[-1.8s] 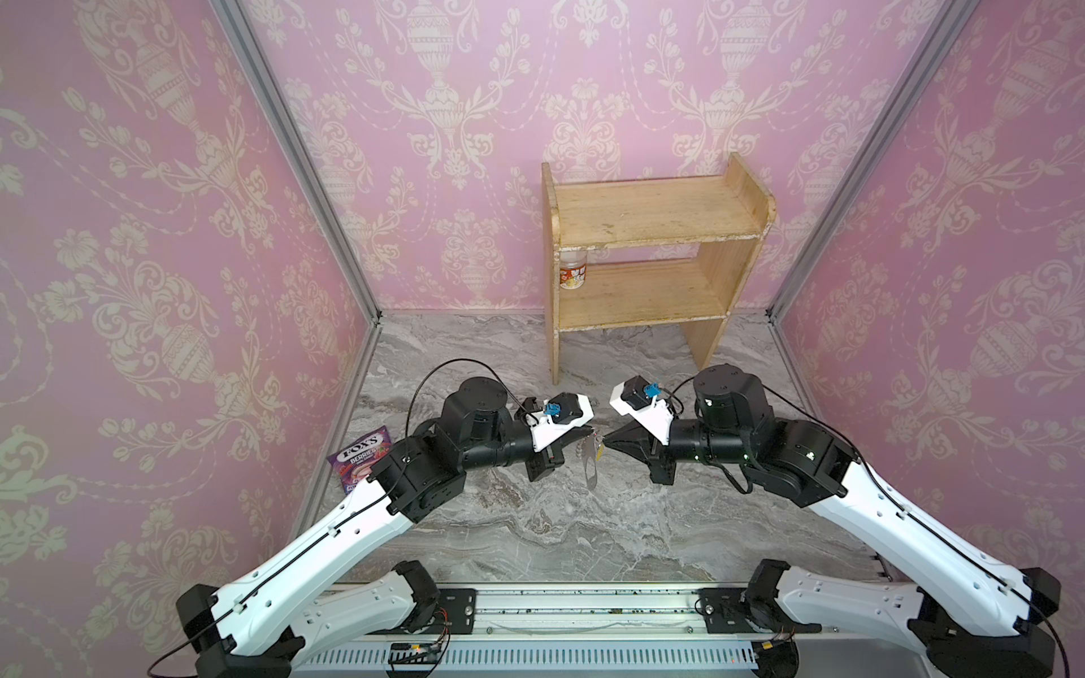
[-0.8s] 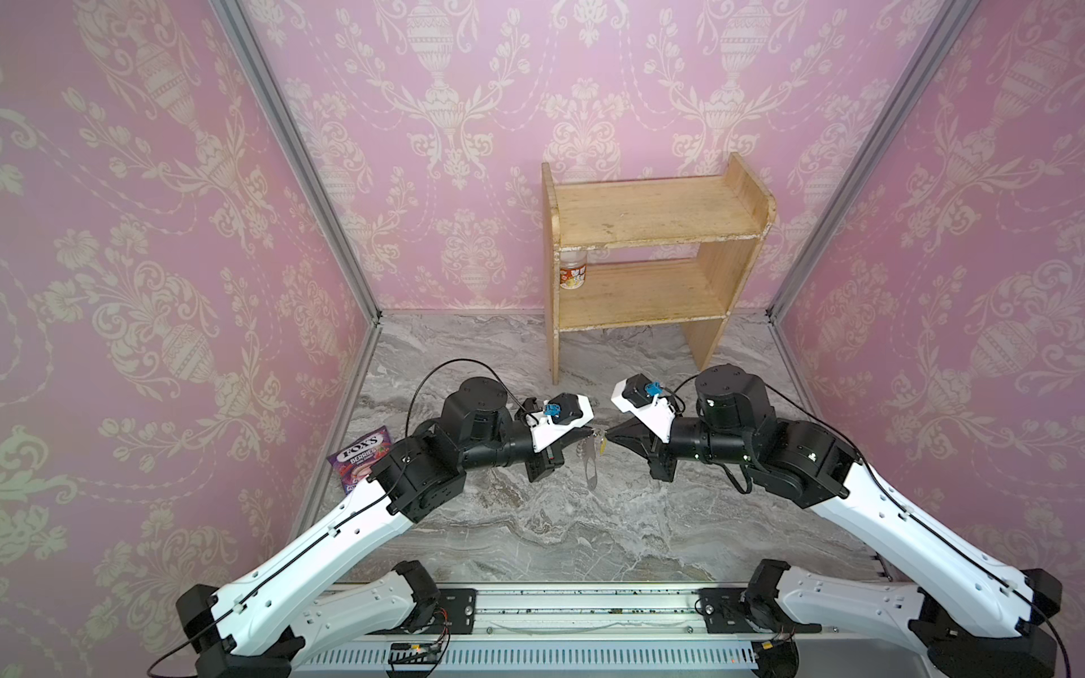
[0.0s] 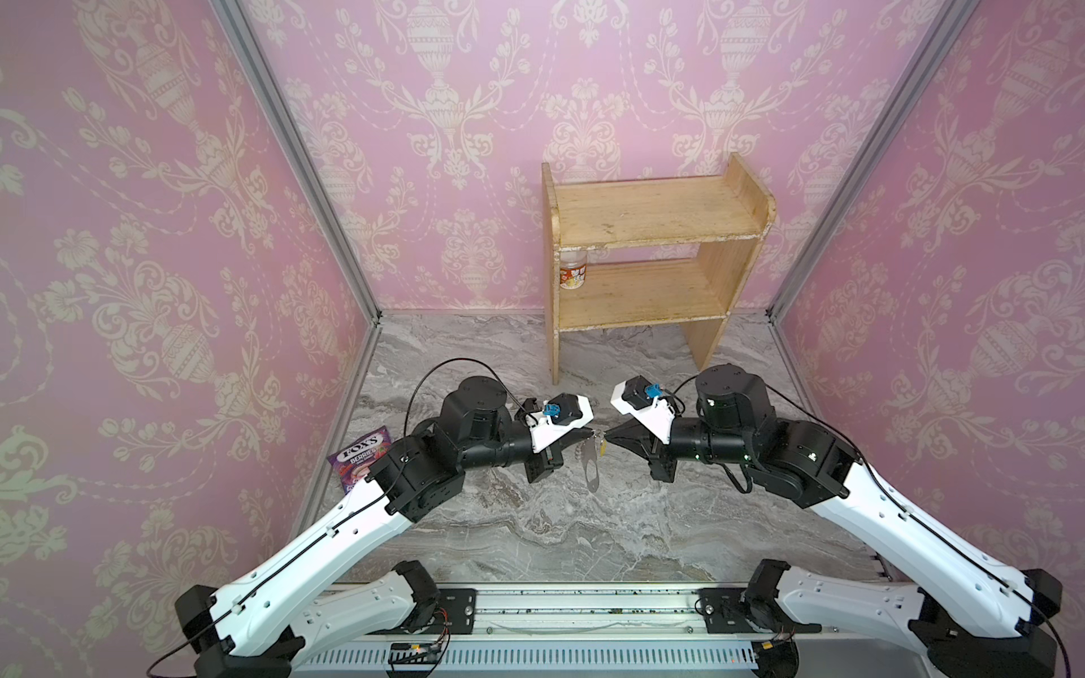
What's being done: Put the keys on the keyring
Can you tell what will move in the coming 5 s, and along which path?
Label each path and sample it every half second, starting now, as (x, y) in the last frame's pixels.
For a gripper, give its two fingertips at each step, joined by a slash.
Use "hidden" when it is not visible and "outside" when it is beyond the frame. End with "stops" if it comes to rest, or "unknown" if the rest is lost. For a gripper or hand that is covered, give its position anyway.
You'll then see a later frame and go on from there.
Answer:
robot's right gripper: (606, 436)/(606, 436) (606, 437)/(606, 436) (605, 436)/(605, 436) (605, 437)/(605, 437) (605, 440)/(605, 440) (610, 442)/(614, 429) (615, 430)/(620, 414) stops

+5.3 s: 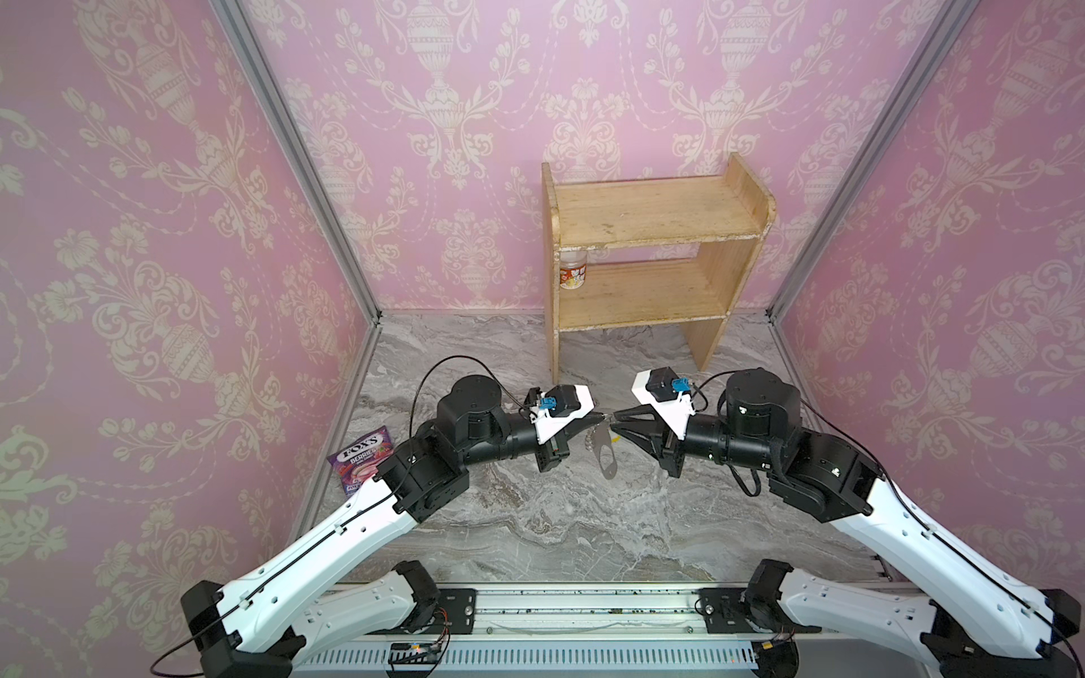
metal keyring plate: (602, 447) (600, 447) (598, 446) (601, 441) (597, 441) (589, 449) (596, 463) (590, 473) (591, 476) (605, 473) (612, 481)
key with yellow tag: (614, 436) (609, 432) (610, 432) (609, 428) (612, 425) (607, 435) (607, 448) (604, 458) (602, 462) (610, 463) (615, 470)
robot's left gripper: (602, 417)/(602, 418) (602, 416)/(602, 417) (602, 416)/(602, 416) (605, 410)/(605, 411) (610, 402)/(610, 403) (605, 420)/(605, 420) (600, 435)/(600, 435) (601, 444)/(601, 445) (602, 446)/(602, 447) (602, 446)/(602, 447) (598, 436)/(603, 456)
robot's right gripper: (611, 425)/(615, 417) (613, 421)/(614, 419) (614, 420)/(614, 420) (611, 418)/(611, 418) (609, 413)/(609, 413) (607, 445)/(613, 431) (627, 442)/(633, 427) (615, 449)/(618, 437) (609, 450)/(610, 442) (609, 447)/(609, 447) (614, 454)/(614, 454)

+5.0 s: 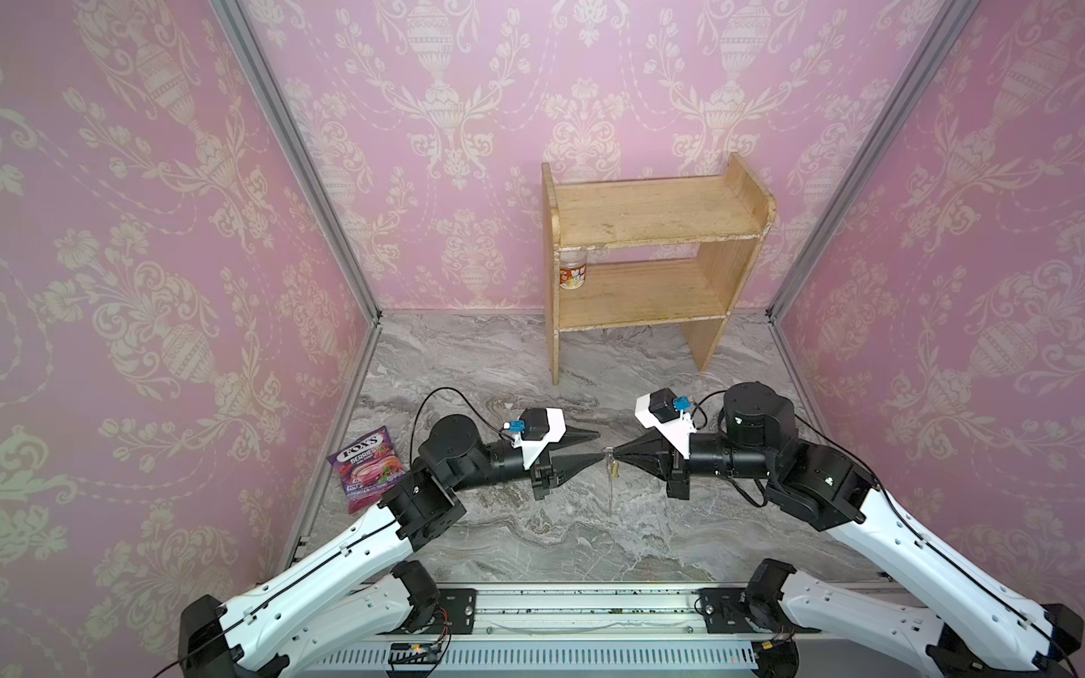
metal keyring plate: (612, 481) (609, 485) (606, 484) (604, 483) (607, 483) (612, 483) (609, 479) (605, 475) (602, 464) (598, 446) (602, 458)
key with yellow tag: (615, 470) (614, 471) (614, 470) (614, 470) (614, 468) (615, 466) (616, 465) (617, 464) (619, 453) (619, 439) (619, 449)
robot's left gripper: (598, 436)/(603, 456) (602, 436)/(607, 456) (609, 444)/(612, 458) (615, 450)/(616, 455) (615, 451)/(616, 459) (613, 446)/(615, 456) (613, 451)/(614, 452) (614, 446)/(614, 446) (616, 437)/(617, 437) (625, 422)/(625, 422) (623, 431)/(623, 432)

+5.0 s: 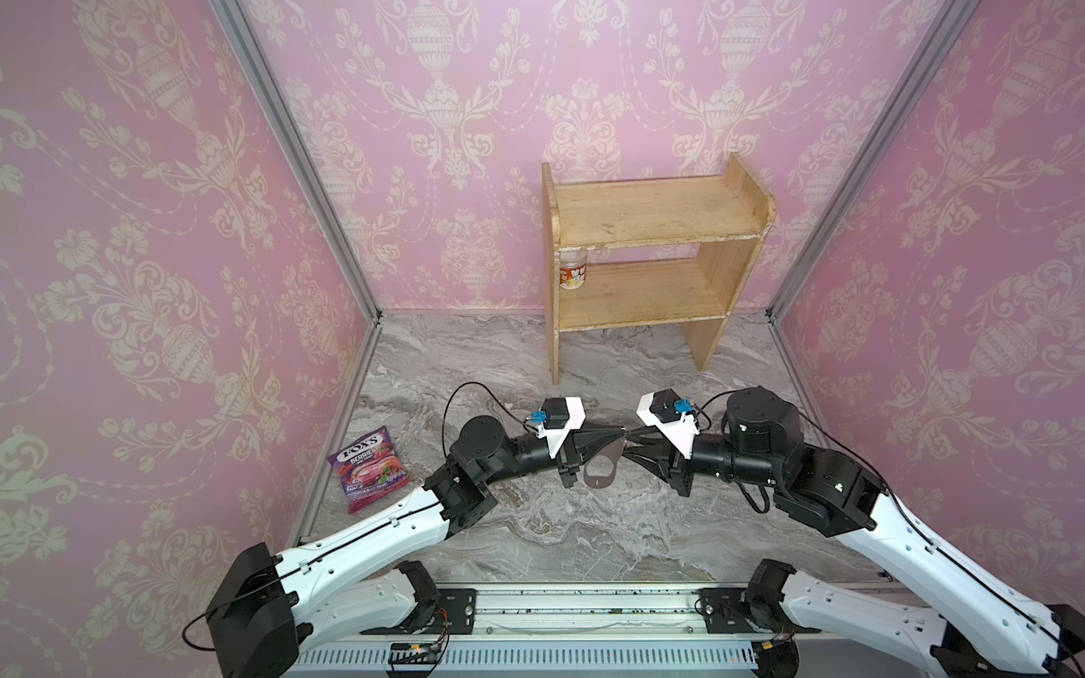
metal keyring plate: (602, 458) (612, 468) (622, 471) (621, 471) (617, 475) (618, 479) (619, 482) (615, 484) (617, 482) (618, 478) (617, 473)
key with yellow tag: (619, 449) (621, 458) (627, 459) (627, 460) (626, 463) (626, 467) (627, 470) (627, 472) (630, 473) (630, 469) (625, 465)
robot's left gripper: (623, 431)/(623, 431) (622, 440)/(622, 440) (628, 442)/(628, 443) (629, 442)/(629, 442) (625, 437)/(628, 450) (626, 428)/(631, 450) (622, 444)/(626, 462) (626, 451)/(628, 461) (628, 455)/(628, 456) (628, 447)/(628, 448) (627, 443)/(628, 444)
robot's right gripper: (620, 449)/(625, 436) (637, 450)/(643, 436) (634, 445)/(636, 437) (632, 446)/(632, 445) (633, 450)/(633, 450) (630, 455)/(630, 455) (631, 457)/(631, 457) (629, 459)/(629, 459) (629, 460)/(629, 460) (633, 464)/(637, 450) (627, 462)/(631, 447)

